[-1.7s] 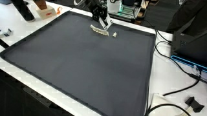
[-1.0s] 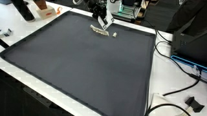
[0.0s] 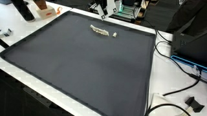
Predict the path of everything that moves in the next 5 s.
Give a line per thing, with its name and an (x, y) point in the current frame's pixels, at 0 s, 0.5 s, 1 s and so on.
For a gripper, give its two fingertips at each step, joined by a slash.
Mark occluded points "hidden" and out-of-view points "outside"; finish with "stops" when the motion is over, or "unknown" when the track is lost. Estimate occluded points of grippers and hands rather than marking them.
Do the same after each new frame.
white scraper with markers: (106, 10) (108, 6) (109, 2) (105, 1) (105, 2) (101, 1) (93, 2) (89, 5) (89, 8) (88, 12) (88, 14)
gripper: (106, 15)/(106, 15) (105, 10)/(106, 10) (107, 5)/(107, 5) (106, 1)/(106, 1) (106, 1)/(106, 1) (99, 2)/(99, 2) (88, 5)/(88, 5) (85, 7)/(85, 8) (87, 10)/(87, 10) (88, 13)/(88, 14) (87, 15)/(87, 15)

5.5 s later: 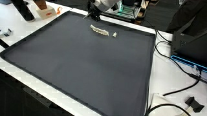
white scraper with markers: (88, 15) (88, 14) (90, 11) (93, 6) (96, 2) (98, 1) (100, 1) (102, 3) (105, 9) (108, 16) (108, 21)
gripper: (88, 16)/(88, 16) (87, 15)/(88, 16) (90, 13)/(90, 13) (94, 7)/(94, 8) (97, 3)/(98, 3) (100, 0)/(100, 0) outside outside (103, 9)/(104, 9) (107, 18)/(108, 18) (108, 25)/(108, 25)

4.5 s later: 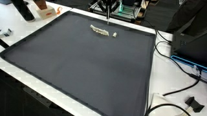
white scraper with markers: (108, 16) (108, 22) (107, 27) (105, 30) (104, 32) (103, 34) (104, 31) (105, 29) (105, 28) (105, 31) (105, 35)
gripper: (107, 19)/(108, 19) (108, 25)/(108, 25) (107, 30)/(107, 30) (105, 35)/(105, 35) (104, 36)/(105, 36) (103, 36)/(103, 36) (104, 33)/(105, 33) (105, 31)/(105, 31) (105, 30)/(105, 30) (105, 33)/(105, 33) (105, 36)/(105, 36)

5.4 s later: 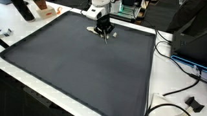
white scraper with markers: (105, 37) (104, 36) (104, 29) (104, 28) (103, 33) (103, 34) (104, 33) (104, 32) (105, 32) (105, 35) (106, 36)
gripper: (105, 38)/(105, 38) (104, 38)/(104, 38) (103, 31)/(104, 31) (103, 31)/(103, 31) (104, 35)/(104, 35) (104, 37)/(104, 37) (104, 34)/(105, 34) (105, 32)/(106, 32) (105, 34)/(105, 34) (105, 38)/(105, 38) (106, 38)/(106, 38)

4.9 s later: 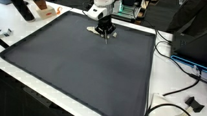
white scraper with markers: (106, 37) (106, 30) (107, 21) (108, 11) (110, 5) (110, 4) (110, 5) (110, 8) (108, 11) (105, 14) (101, 18)
gripper: (106, 38)/(106, 38) (106, 34)/(106, 34) (106, 25)/(106, 25) (107, 14)/(108, 14) (110, 8)/(111, 8) (110, 6)/(111, 6) (111, 8)/(111, 8) (111, 12)/(112, 12) (111, 16)/(111, 15) (107, 20)/(107, 20) (102, 23)/(103, 22)

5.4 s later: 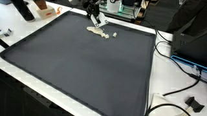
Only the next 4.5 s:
white scraper with markers: (99, 20) (97, 22) (95, 23) (97, 22) (98, 19) (98, 12) (98, 6) (97, 6) (93, 6) (90, 7)
gripper: (100, 24)/(100, 24) (95, 26)/(95, 26) (94, 28)/(94, 28) (96, 27)/(97, 27) (96, 24)/(96, 24) (95, 16)/(95, 16) (96, 11)/(96, 11) (96, 11)/(96, 11) (90, 12)/(91, 12) (86, 9)/(86, 9)

